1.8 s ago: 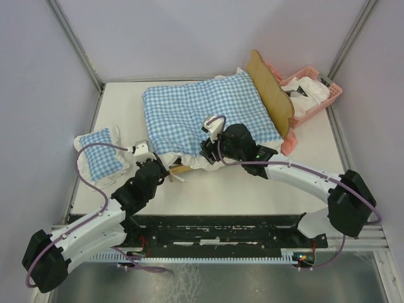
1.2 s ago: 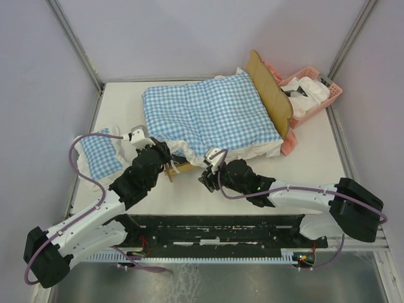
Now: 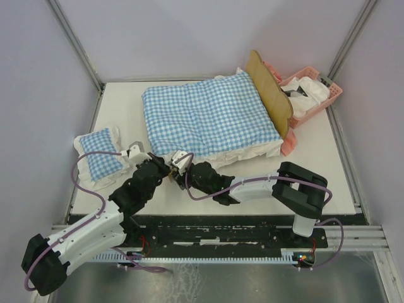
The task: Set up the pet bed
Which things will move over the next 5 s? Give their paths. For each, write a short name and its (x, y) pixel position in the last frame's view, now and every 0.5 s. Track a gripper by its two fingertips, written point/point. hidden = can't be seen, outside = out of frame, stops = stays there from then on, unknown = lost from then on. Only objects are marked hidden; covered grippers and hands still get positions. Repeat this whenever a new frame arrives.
robot's left gripper: (168, 157)/(168, 157) (165, 158)/(167, 157) (157, 163)/(162, 160) (158, 154)/(166, 153) (170, 149)/(178, 149) (176, 147)/(176, 147) (179, 142)/(179, 142) (178, 150)/(178, 150) (167, 153)/(174, 153) (178, 169)/(186, 169) (172, 169)/(181, 169)
robot's right gripper: (172, 175)/(177, 168) (179, 164)/(179, 164) (192, 146)/(192, 146) (196, 139)/(196, 139) (197, 134)/(197, 134) (197, 133)/(197, 133) (198, 133)/(198, 133) (196, 135)/(196, 135) (194, 136)/(194, 136) stops

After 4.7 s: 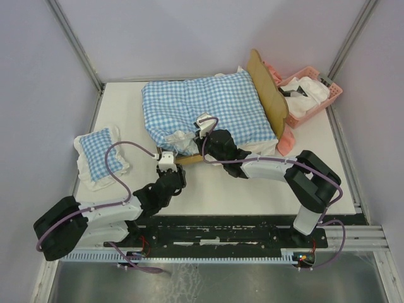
robot's left gripper: (175, 171)/(184, 171) (173, 168)/(182, 167) (177, 165)/(181, 165) (174, 167)/(174, 167) (169, 177)/(169, 177) (171, 181)/(171, 181) (174, 184)/(174, 184) (164, 182)/(168, 181) (153, 167)/(158, 165) (147, 154)/(149, 153) (146, 152)/(151, 149)
robot's right gripper: (195, 138)/(195, 138) (195, 139)/(195, 139) (194, 138)/(194, 138) (195, 139)/(195, 139) (194, 140)/(194, 140) (188, 151)/(188, 151) (166, 166)/(166, 166) (173, 164)/(173, 164) (187, 156)/(187, 156) (188, 148)/(188, 148) (188, 146)/(188, 146)

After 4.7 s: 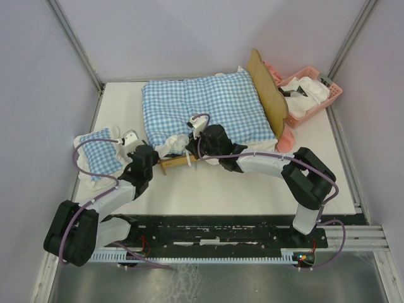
robot's left gripper: (148, 150)/(151, 149) (147, 158)/(152, 155) (155, 170)/(161, 167) (158, 169)/(164, 167) (169, 177)/(176, 176) (175, 169)/(184, 169) (175, 164)/(183, 163) (173, 167)/(173, 167) (172, 175)/(172, 175) (170, 179)/(170, 179) (171, 178)/(171, 178)
robot's right gripper: (187, 146)/(187, 146) (188, 146)/(188, 146) (189, 145)/(189, 145) (189, 144)/(189, 144) (189, 145)/(189, 145) (189, 145)/(189, 145) (190, 144)/(190, 144) (190, 143)/(190, 143) (189, 144)/(189, 144) (184, 152)/(184, 152) (168, 154)/(168, 154)

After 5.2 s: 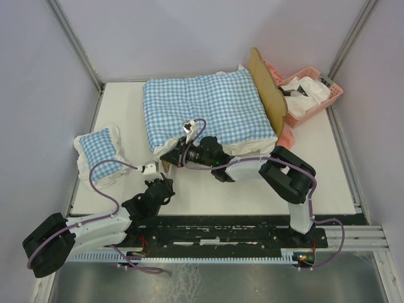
blue gingham mattress: (208, 114) (208, 114) (208, 113) (203, 111) stops
wooden pet bed frame: (220, 112) (220, 112) (220, 111) (214, 109) stops
robot's left gripper: (171, 180)/(171, 180) (171, 178)/(171, 178) (167, 171)/(167, 171) (164, 164)/(164, 164) (171, 167)/(171, 167) (163, 171)/(163, 171) (161, 175)/(161, 175) (165, 164)/(165, 164) (167, 154)/(167, 154) (165, 154)/(165, 154) (161, 170)/(161, 170)
robot's right gripper: (161, 157)/(161, 157) (183, 168)/(191, 153) (188, 157)/(189, 149) (179, 148)/(180, 145) (173, 146)/(176, 142) (173, 147)/(175, 143) (175, 145)/(182, 137) (193, 162)/(196, 150) (183, 185)/(180, 175) (166, 168)/(166, 161) (174, 158)/(179, 152)

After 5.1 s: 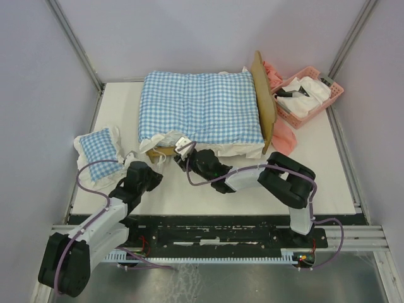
robot's right gripper: (174, 157)/(179, 151) (162, 148)/(170, 134) (161, 151)/(164, 137) (171, 141)/(171, 141) (175, 145)/(175, 145) (178, 167)/(178, 156) (162, 171)/(159, 163) (161, 170)/(159, 165) (159, 165)/(159, 164) stops

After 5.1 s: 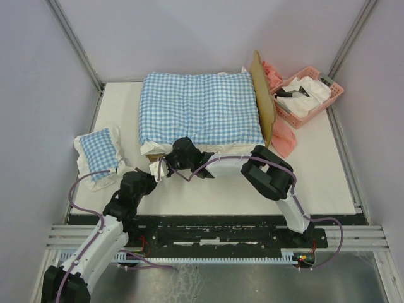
robot's left gripper: (157, 176)/(157, 176) (157, 176)/(157, 176) (159, 167)/(159, 167) (160, 162)/(160, 162) (160, 160)/(160, 160) (160, 156)/(160, 156) stops
robot's right gripper: (159, 162)/(159, 162) (153, 163)/(151, 158) (178, 168)/(175, 158) (173, 180)/(167, 175) (161, 167)/(153, 166) (159, 165)/(150, 164) (154, 161)/(154, 161) (160, 165)/(160, 165) (162, 168)/(160, 168) (168, 162)/(159, 160) (166, 162)/(158, 161)

